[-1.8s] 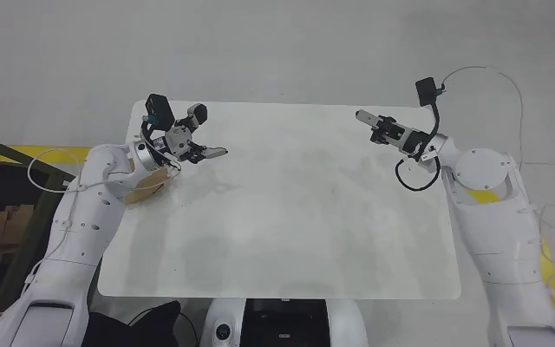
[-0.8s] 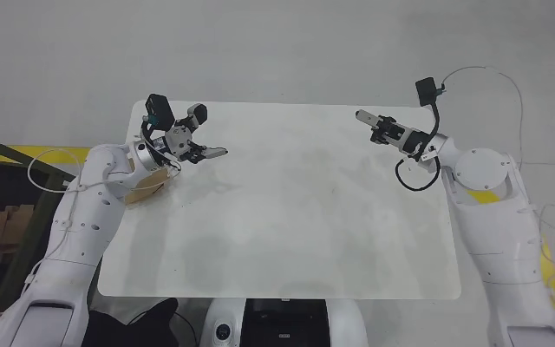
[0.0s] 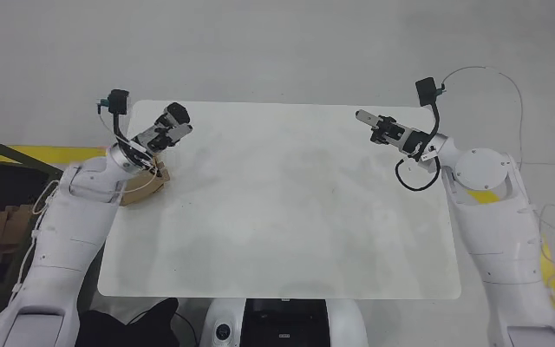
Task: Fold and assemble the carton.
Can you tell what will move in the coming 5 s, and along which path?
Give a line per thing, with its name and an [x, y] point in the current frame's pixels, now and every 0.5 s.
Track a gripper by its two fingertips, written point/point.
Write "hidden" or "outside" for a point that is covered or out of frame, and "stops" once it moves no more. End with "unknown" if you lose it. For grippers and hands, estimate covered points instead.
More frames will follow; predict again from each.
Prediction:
robot's left gripper: [185, 109]/[190, 128] [179, 111]/[175, 124] [179, 111]/[175, 124] [168, 110]/[162, 118] [105, 127]/[86, 125] [87, 131]/[63, 129] [82, 134]/[55, 128] [82, 142]/[56, 130] [76, 171]/[45, 153] [71, 192]/[50, 168] [94, 194]/[82, 170]

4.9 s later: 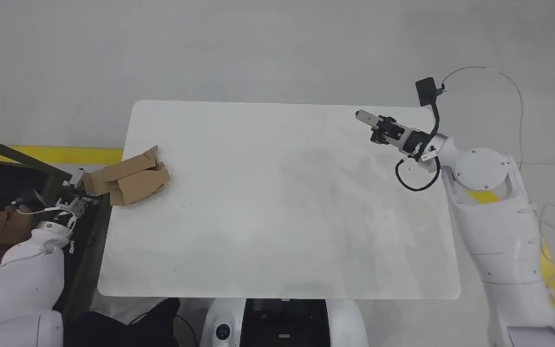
brown cardboard carton: [131, 177] [129, 172] [127, 167] [157, 133] [215, 136] [239, 147] [252, 158] [265, 171] [274, 192] [282, 208] [287, 207]
robot's left gripper: [93, 193]/[80, 169] [100, 190]/[94, 173] [94, 163]/[93, 163] [119, 117]/[119, 117] [187, 112]/[187, 112] [236, 134]/[236, 134] [238, 136]/[238, 136] [237, 136]/[237, 136] [259, 159]/[259, 159] [283, 168]/[283, 168] [287, 163]/[287, 163]
robot's right gripper: [357, 113]/[370, 127] [357, 113]/[370, 127] [357, 113]/[370, 127] [357, 113]/[370, 127] [357, 113]/[370, 127] [357, 113]/[370, 127] [357, 113]/[370, 127] [355, 122]/[365, 136] [339, 159]/[348, 164] [325, 184]/[323, 182] [309, 194]/[306, 192]

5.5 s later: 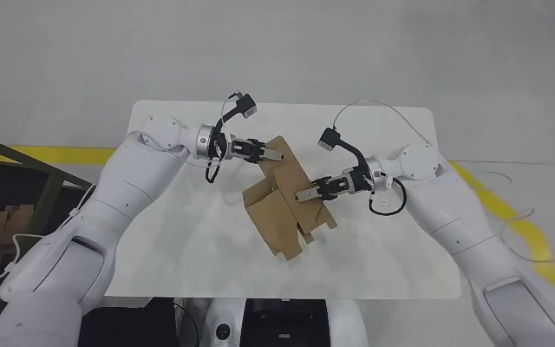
brown cardboard carton: [286, 200] [285, 199] [294, 174] [303, 147] [314, 133] [324, 132] [326, 132] [323, 129] [312, 143] [307, 179] [305, 190]
robot's left gripper: [284, 158]/[284, 157] [282, 152]/[283, 151] [256, 124]/[234, 114] [254, 127]/[239, 111] [276, 148]/[267, 134] [290, 154]/[289, 144] [297, 147]/[298, 140] [299, 140]/[299, 140] [281, 144]/[281, 144] [276, 174]/[276, 174] [278, 185]/[278, 185]
robot's right gripper: [297, 198]/[297, 197] [294, 196]/[294, 196] [306, 172]/[306, 172] [312, 145]/[312, 146] [324, 139]/[324, 139] [331, 136]/[331, 137] [332, 136]/[332, 136] [331, 134]/[330, 141] [361, 142]/[349, 153] [363, 174]/[348, 176] [348, 189]/[336, 189]

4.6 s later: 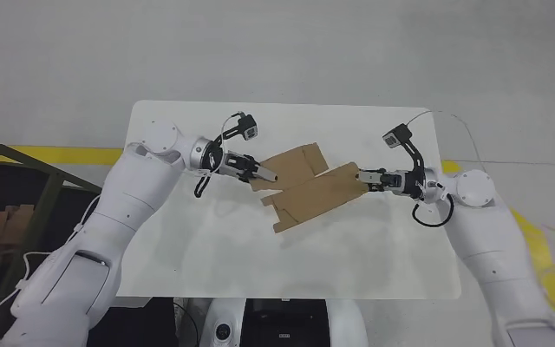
brown cardboard carton: [306, 187] [305, 191] [303, 193] [302, 193] [304, 187] [306, 178] [309, 171] stops
robot's left gripper: [278, 179]/[278, 179] [277, 184]/[277, 184] [277, 187]/[277, 187] [275, 186]/[275, 185] [271, 175]/[270, 164] [271, 156]/[264, 139] [277, 159]/[274, 142] [277, 156]/[272, 139] [282, 153]/[281, 134] [283, 152]/[285, 136] [287, 148]/[288, 146]
robot's right gripper: [359, 177]/[345, 179] [348, 191]/[336, 191] [331, 199]/[327, 199] [324, 205]/[324, 205] [327, 199]/[327, 199] [335, 188]/[335, 188] [331, 186]/[331, 187] [331, 188]/[331, 188] [327, 188]/[327, 188] stops

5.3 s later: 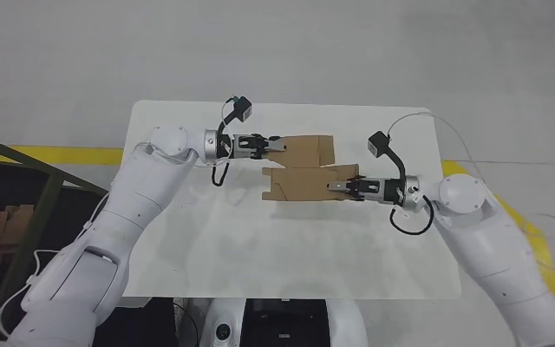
brown cardboard carton: [308, 170] [304, 169] [303, 176] [307, 181] [304, 177] [306, 176] [309, 175] stops
robot's left gripper: [287, 148]/[287, 148] [290, 150]/[290, 150] [292, 158]/[293, 158] [298, 163]/[298, 163] [297, 159]/[297, 159] [296, 158]/[296, 158] [295, 158]/[295, 158] [296, 158]/[296, 158] [291, 163]/[289, 150] [292, 165]/[285, 149] [300, 164]/[298, 151]
robot's right gripper: [327, 185]/[327, 185] [350, 162]/[354, 173] [349, 170]/[342, 175] [333, 163]/[325, 168] [329, 163]/[320, 169] [321, 161]/[313, 169] [313, 159]/[309, 163] [309, 161]/[309, 161] [308, 159]/[308, 159] [305, 161]/[305, 161] [302, 163]/[302, 163]

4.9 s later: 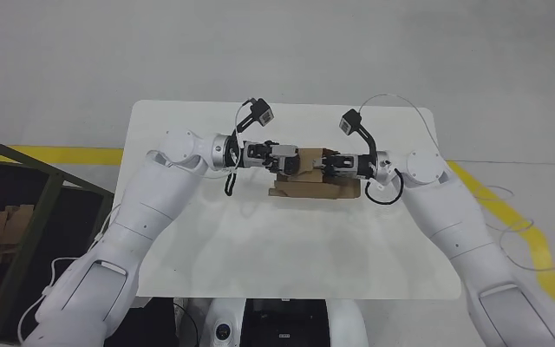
brown cardboard carton: [312, 173] [312, 174] [320, 168] [313, 176] [306, 183] [302, 186] [306, 183] [315, 169] [321, 160] [324, 154] [322, 150]
robot's left gripper: [299, 165]/[296, 151] [301, 164]/[301, 152] [287, 161]/[281, 147] [286, 157]/[282, 143] [284, 150]/[279, 135] [289, 154]/[285, 139] [288, 148]/[282, 133] [291, 160]/[286, 150] [296, 169]/[292, 159] [302, 176]/[299, 167] [307, 178]/[304, 168]
robot's right gripper: [303, 163]/[303, 163] [300, 164]/[300, 164] [313, 156]/[313, 156] [308, 165]/[308, 165] [298, 175]/[298, 175] [292, 178]/[292, 178] [297, 170]/[297, 170] [307, 157]/[307, 158] [316, 144]/[316, 144] [320, 137]/[320, 138] [317, 136]/[317, 136]

